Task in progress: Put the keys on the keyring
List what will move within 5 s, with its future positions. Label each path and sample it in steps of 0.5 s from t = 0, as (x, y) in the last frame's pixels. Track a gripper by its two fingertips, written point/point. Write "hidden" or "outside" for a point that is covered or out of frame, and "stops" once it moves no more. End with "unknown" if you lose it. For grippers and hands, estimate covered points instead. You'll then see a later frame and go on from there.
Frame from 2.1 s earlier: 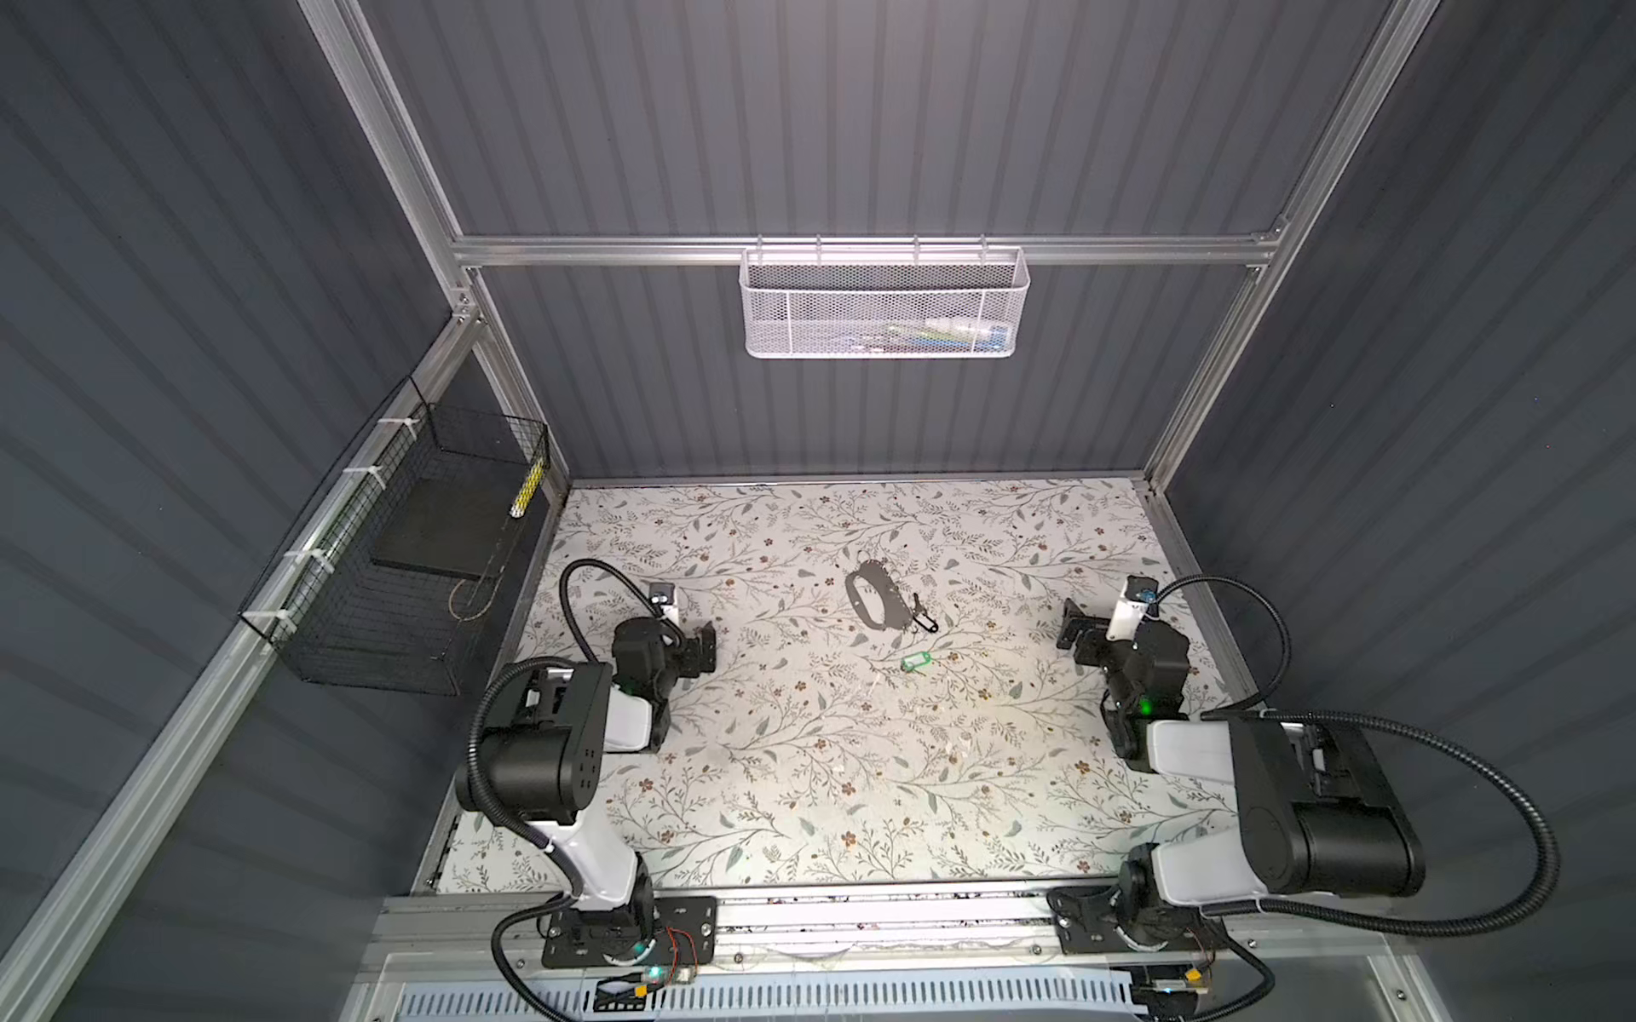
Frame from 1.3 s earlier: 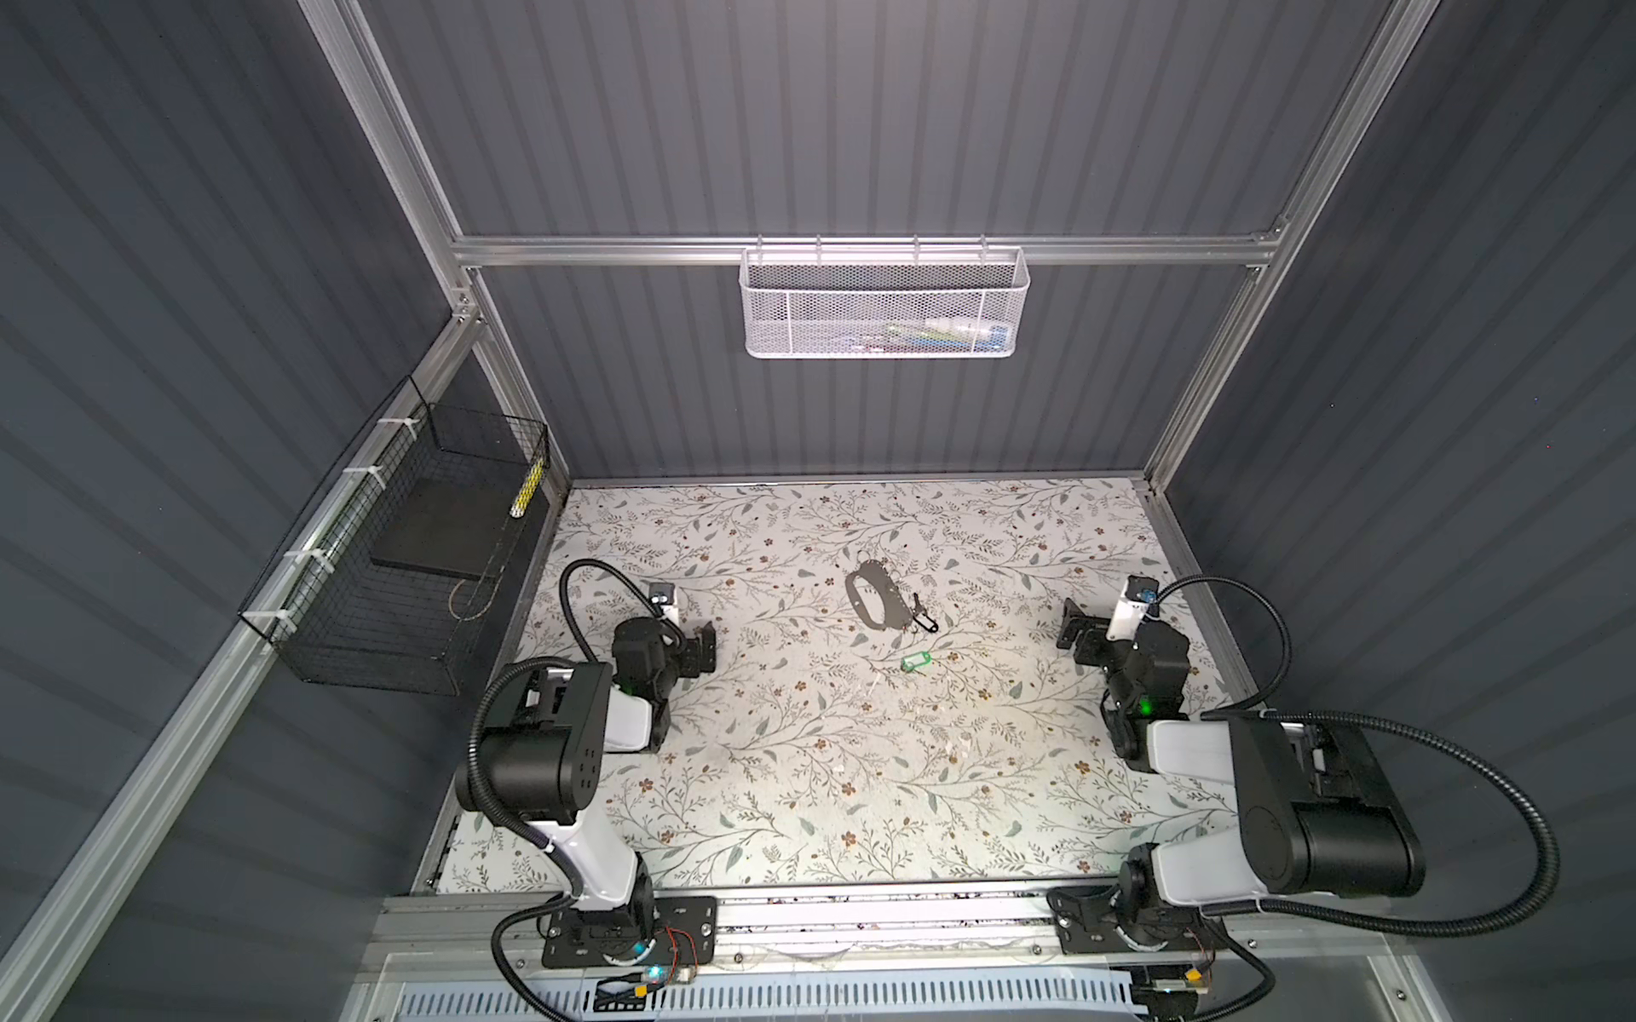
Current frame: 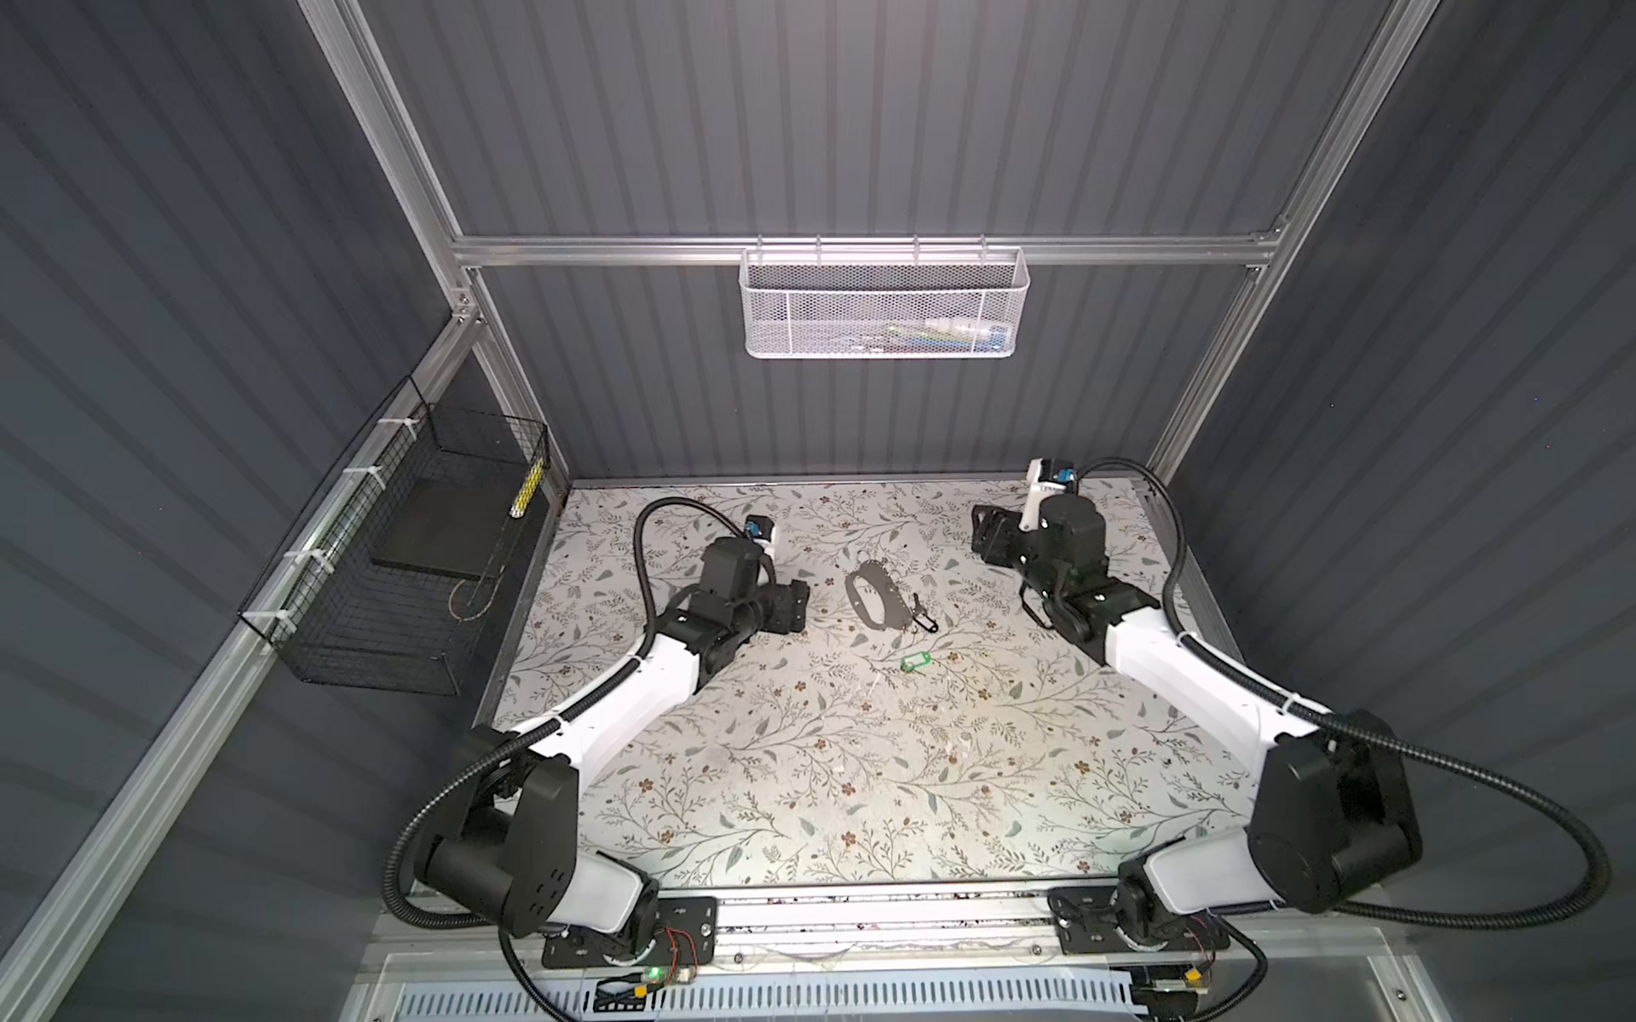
metal keyring plate: (877, 595) (877, 595) (877, 595) (877, 595) (877, 595) (877, 595) (871, 605) (867, 613) (868, 617) (869, 621) (856, 636)
robot's right gripper: (974, 509)/(1012, 517) (891, 546)/(930, 547) (870, 561)/(914, 558) (866, 587)/(910, 584) (859, 592)/(903, 589) (852, 598)/(896, 594) (845, 625)/(885, 609) (856, 667)/(890, 644) (836, 589)/(878, 572) (846, 612)/(890, 594) (835, 634)/(870, 615)

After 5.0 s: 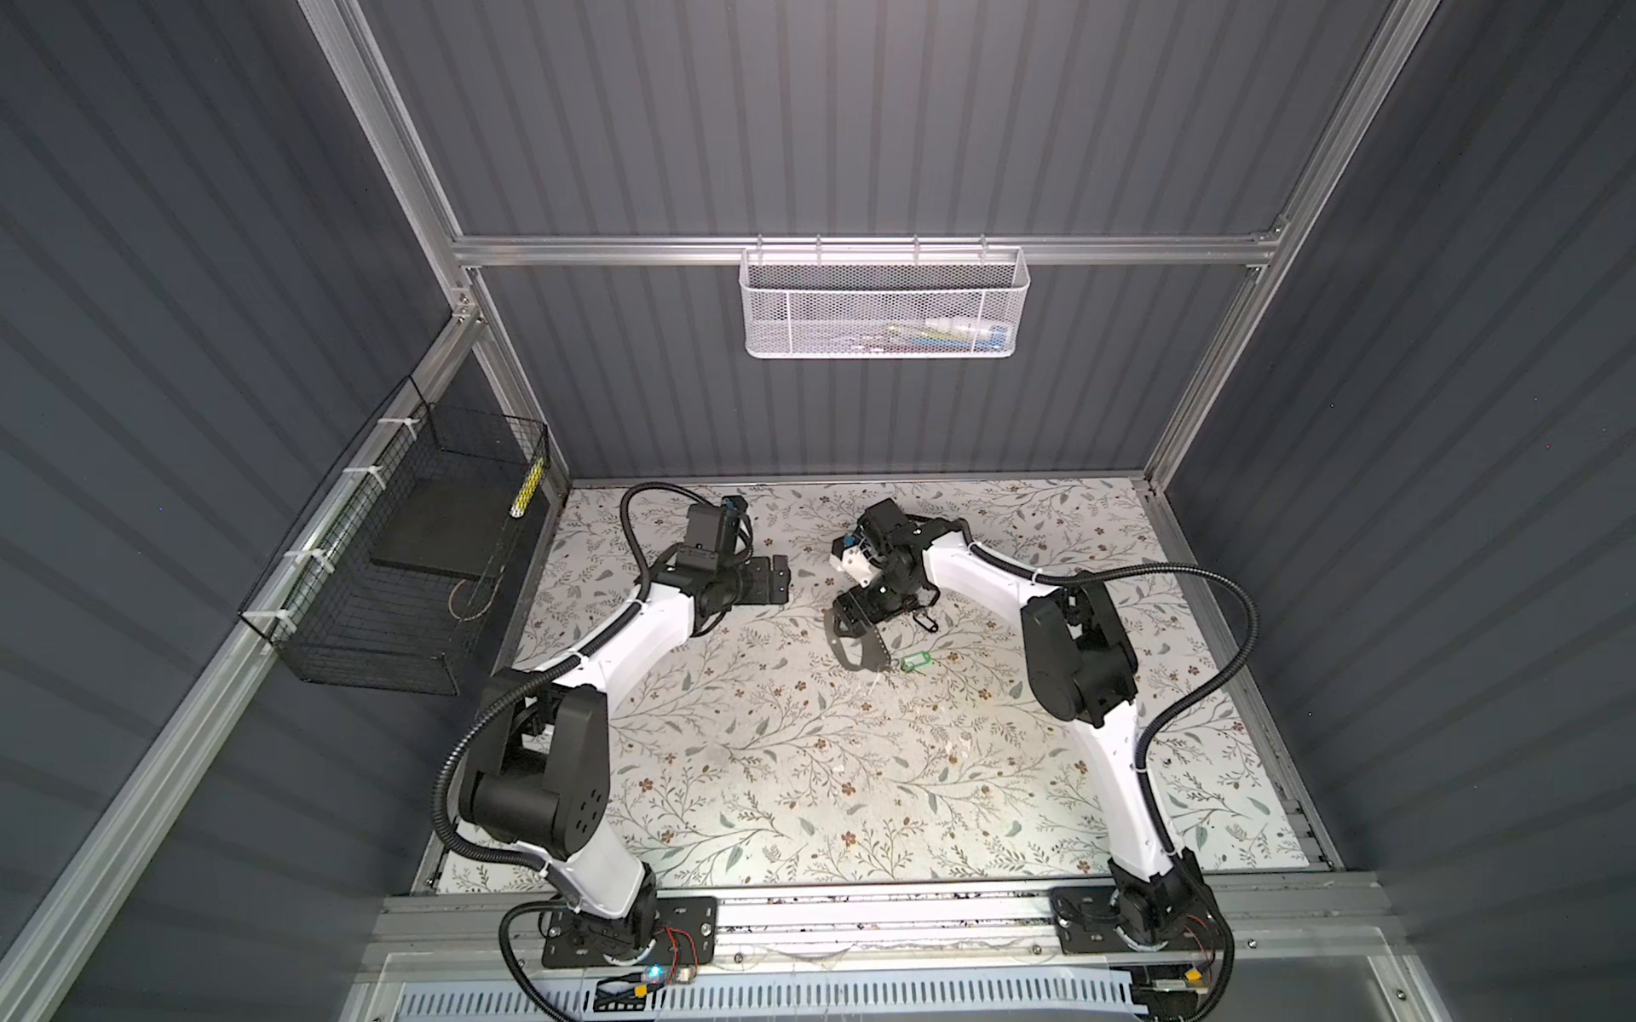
metal keyring plate: (856, 636) (828, 687) stops
robot's left gripper: (733, 576)/(788, 575) (733, 576)/(788, 576) (757, 579)/(789, 580) (822, 631)/(836, 634) (829, 636)/(842, 639) (832, 644)/(843, 647) (831, 658)/(843, 662) (828, 669)/(843, 673) (833, 672)/(848, 675) (835, 670)/(851, 674) (827, 652)/(844, 657)
robot's right gripper: (835, 634)/(870, 615) (832, 681)/(855, 655) (852, 628)/(880, 608) (883, 622)/(917, 614) (884, 619)/(915, 612) (882, 615)/(912, 609) (882, 616)/(912, 609) (881, 615)/(911, 608) (880, 614)/(910, 607) (880, 616)/(910, 609) (864, 633)/(889, 618)

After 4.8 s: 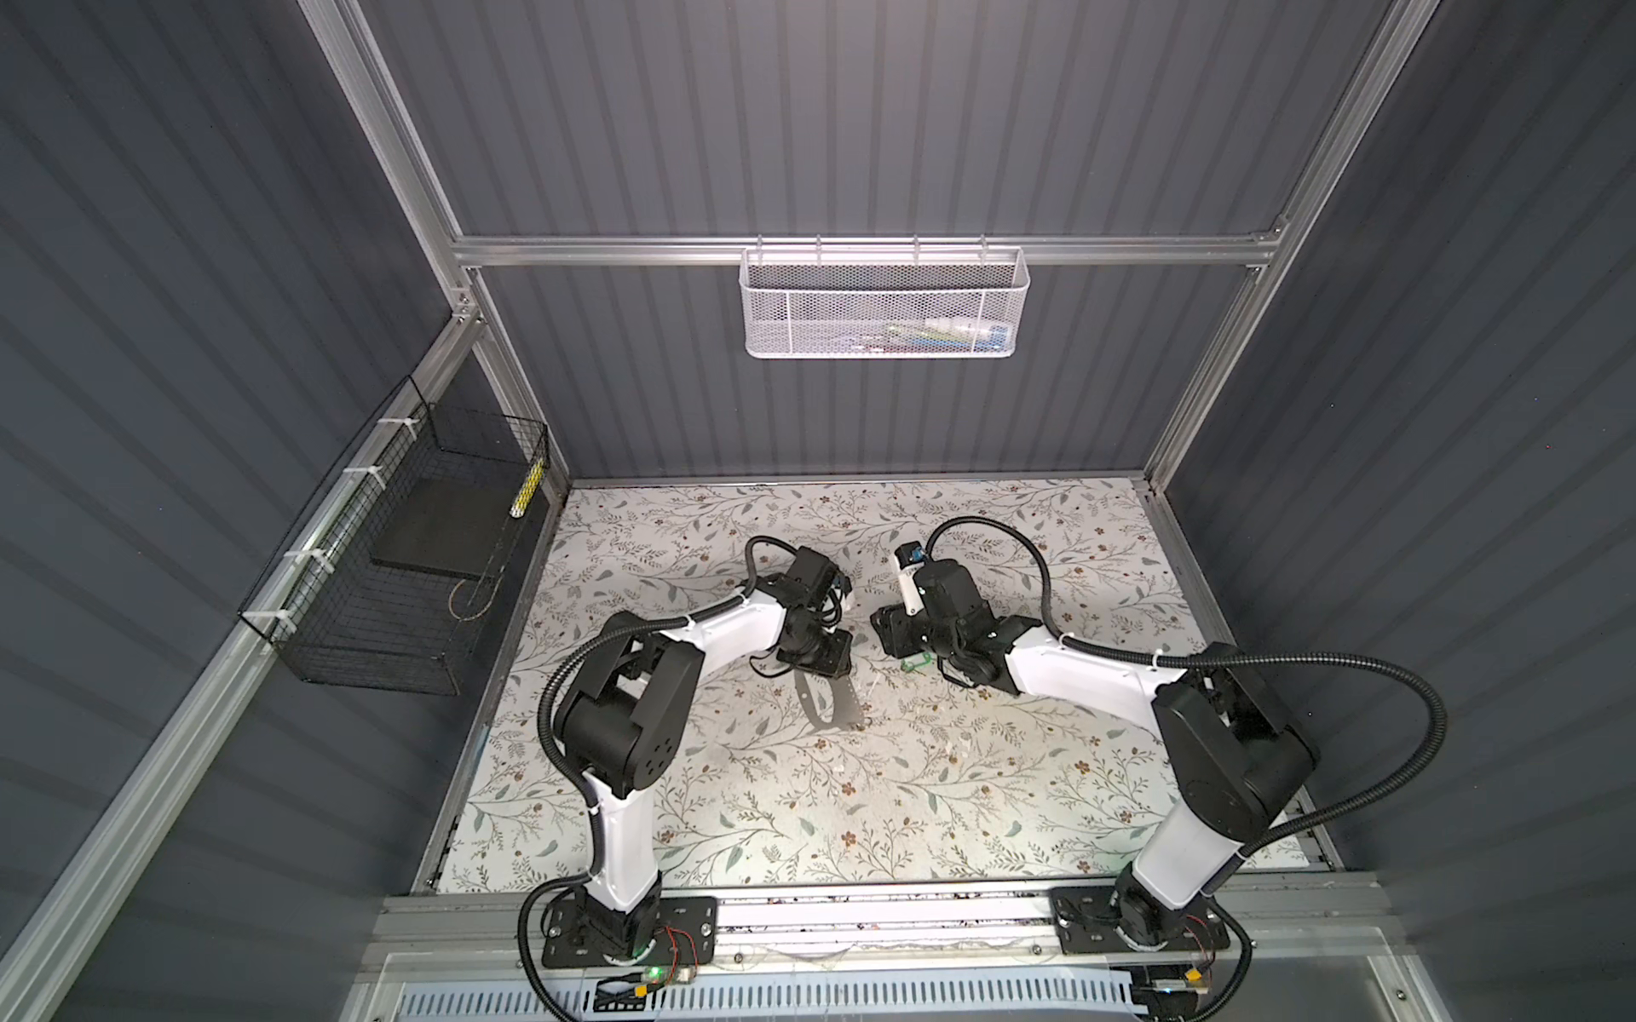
robot's left gripper: (832, 666)/(849, 671) (802, 628)/(819, 630) stops
robot's right gripper: (872, 619)/(903, 610) (862, 674)/(878, 653) (851, 659)/(861, 641) (852, 669)/(860, 656) (852, 677)/(858, 667) (853, 679)/(856, 673) stops

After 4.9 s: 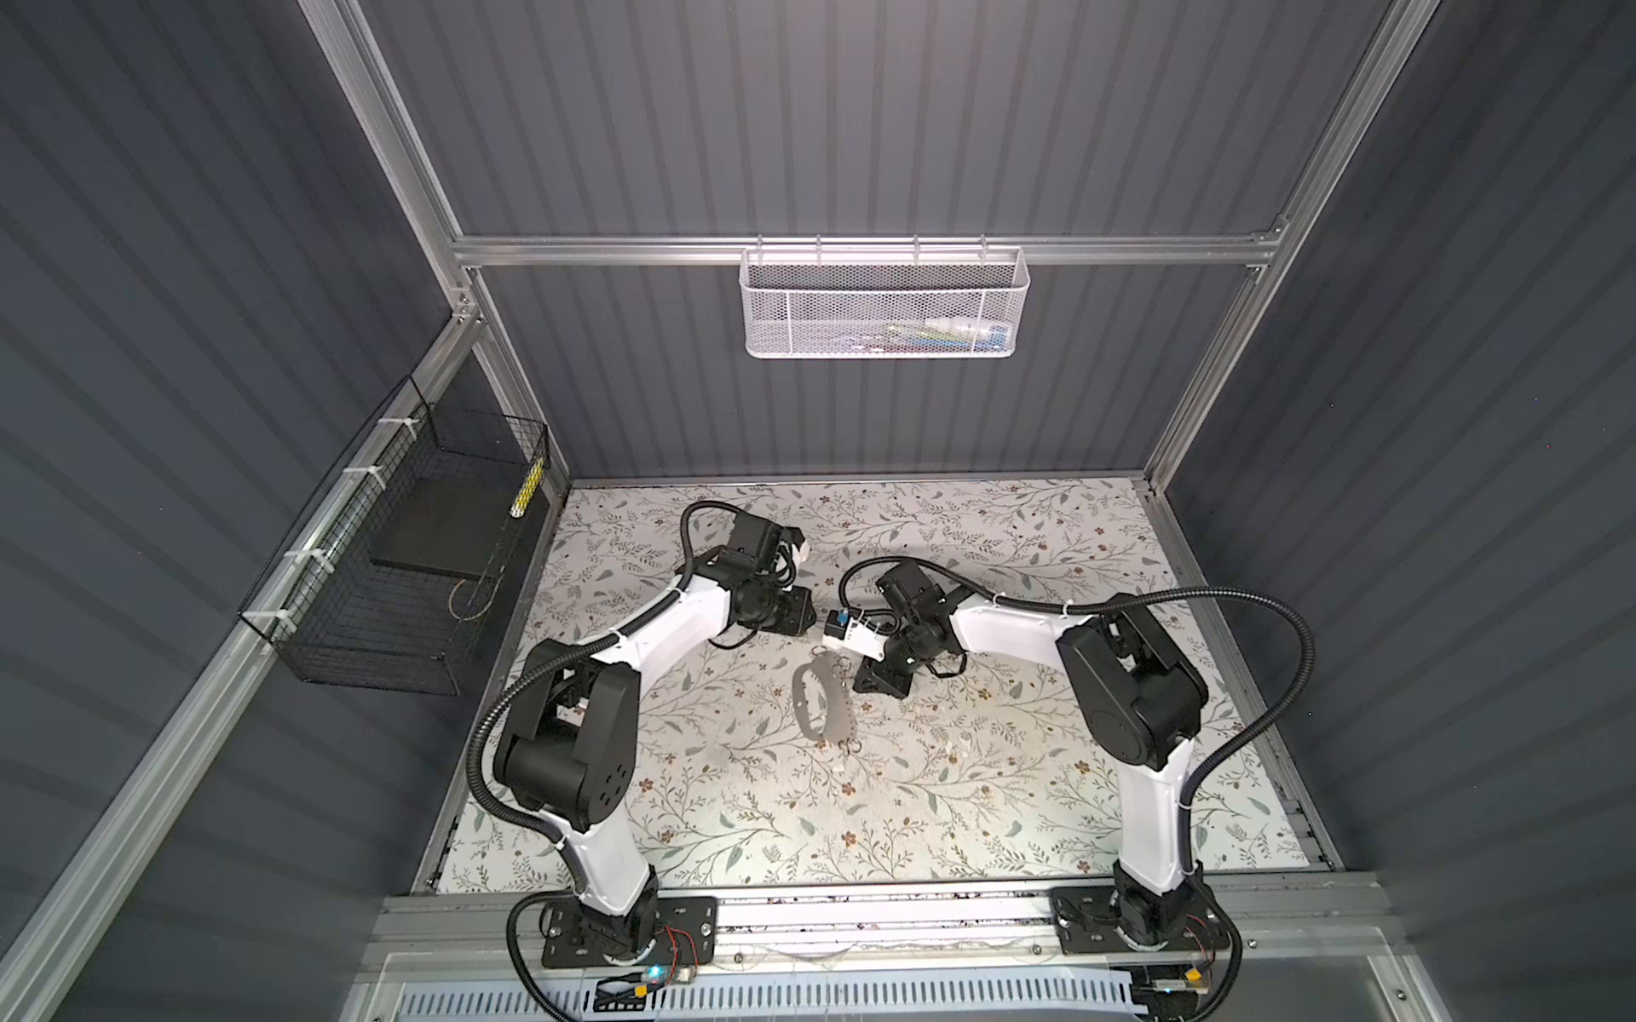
robot's left gripper: (797, 617)/(814, 619) (797, 617)/(814, 619) (798, 652)/(813, 653) (816, 674)/(828, 674) (825, 686)/(834, 686) stops

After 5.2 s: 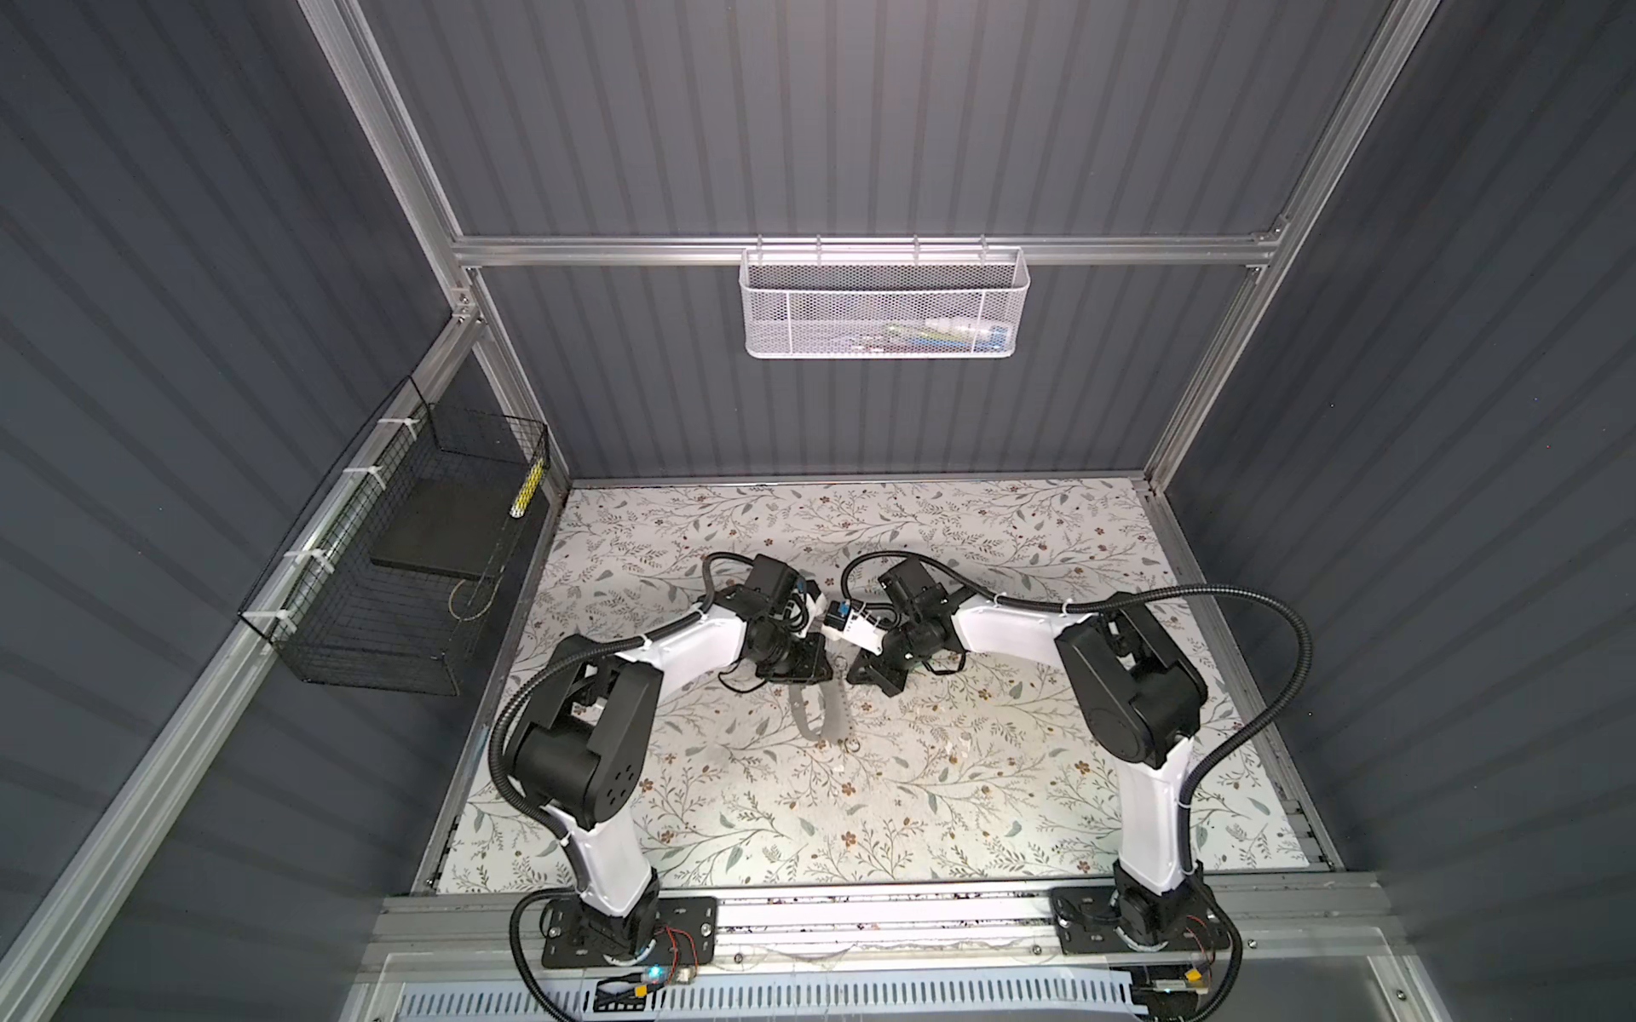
metal keyring plate: (821, 698) (826, 698) (864, 675) (866, 679) (867, 687) (864, 685) (862, 687) (865, 693) stops
robot's left gripper: (824, 676)/(831, 676) (808, 646)/(819, 648) (802, 630)/(815, 644) (829, 653)/(835, 671) (839, 661)/(843, 676) (848, 671)/(851, 685) (849, 671)/(852, 681) (853, 675)/(854, 681) (856, 678)/(856, 678) (867, 679)/(867, 679) (871, 682)/(871, 682)
robot's right gripper: (849, 682)/(849, 681) (853, 682)/(854, 681) (858, 655)/(858, 655) (865, 653)/(865, 653) (866, 661)/(866, 660) (864, 671)/(864, 671) (863, 680)/(863, 680) (861, 679)/(861, 678) (865, 681)/(864, 667) (885, 697)/(886, 677) (878, 684)/(880, 669)

